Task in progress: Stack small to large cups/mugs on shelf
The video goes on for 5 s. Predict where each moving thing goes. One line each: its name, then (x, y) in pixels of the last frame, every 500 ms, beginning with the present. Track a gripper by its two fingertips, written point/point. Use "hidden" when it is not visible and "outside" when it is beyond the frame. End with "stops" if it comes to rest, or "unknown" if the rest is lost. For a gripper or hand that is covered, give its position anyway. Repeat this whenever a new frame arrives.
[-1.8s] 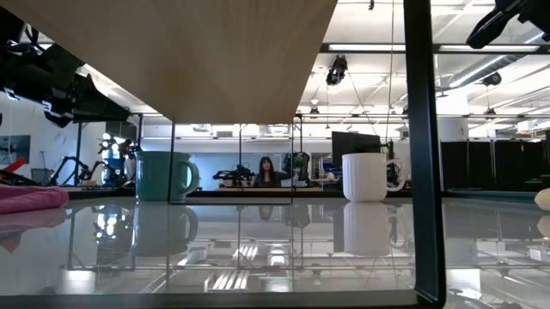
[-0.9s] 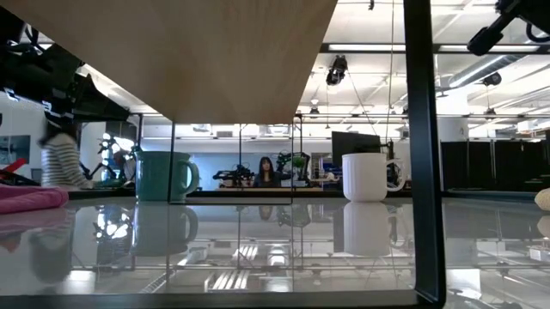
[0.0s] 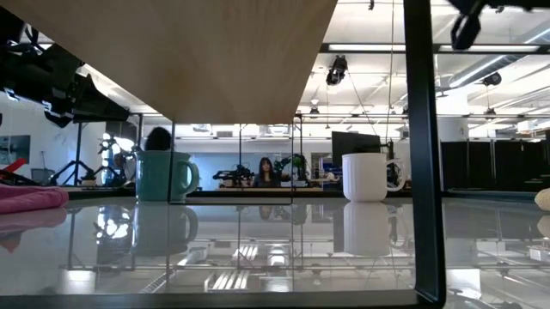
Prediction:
white ribbed mug: (370, 177) (370, 177) (370, 177) (370, 177) (370, 177) (372, 177) (370, 177) (360, 160) (349, 111) (338, 55) hidden
right gripper: outside (376, 106)/(393, 112) (371, 132)/(389, 134) (371, 154)/(388, 154) (375, 166)/(390, 166) (379, 170)/(388, 170) (379, 172)/(385, 172) (369, 152)/(376, 152) (358, 98)/(364, 99) (346, 35)/(353, 38) outside

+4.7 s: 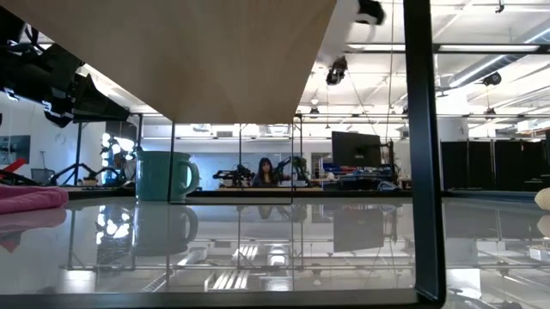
left gripper: (130, 112)/(127, 118) (130, 112)/(127, 118) (130, 112)/(127, 118) (130, 112)/(127, 118) (130, 112)/(127, 118) (130, 112)/(127, 118) (130, 112)/(127, 118) (130, 110)/(128, 115) (133, 98)/(131, 103) (136, 85)/(133, 91) (137, 70)/(135, 77)

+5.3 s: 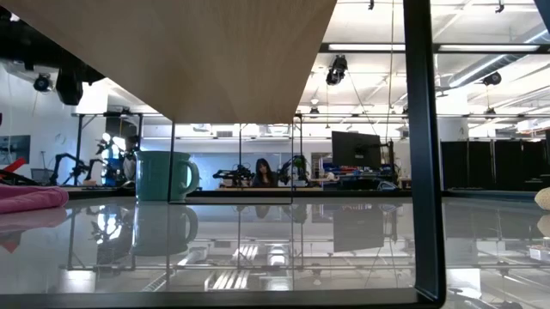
teal mug: (165, 176) (165, 176) (165, 176) (165, 176) (165, 176) (165, 176) (165, 176) (165, 176) (152, 175) (141, 165) (118, 123)
left gripper: (137, 58)/(135, 65) (137, 46)/(135, 53) outside outside outside outside (151, 149)/(156, 145) (144, 165)/(152, 163) (137, 166)/(143, 165) (124, 154)/(130, 153) (101, 108)/(106, 108)

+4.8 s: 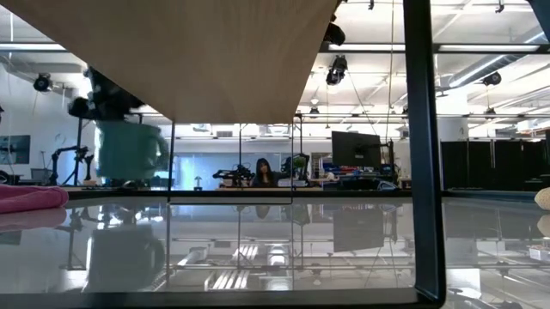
teal mug: (130, 150) (100, 82) hidden hidden hidden hidden hidden hidden hidden hidden hidden
left gripper: (113, 136)/(118, 136) (84, 66)/(89, 67) outside outside outside outside outside outside outside outside outside
right gripper: outside (309, 66)/(319, 75) (305, 53)/(315, 64) (324, 36)/(333, 42) (328, 42)/(338, 48) (328, 39)/(337, 45) outside outside outside outside outside

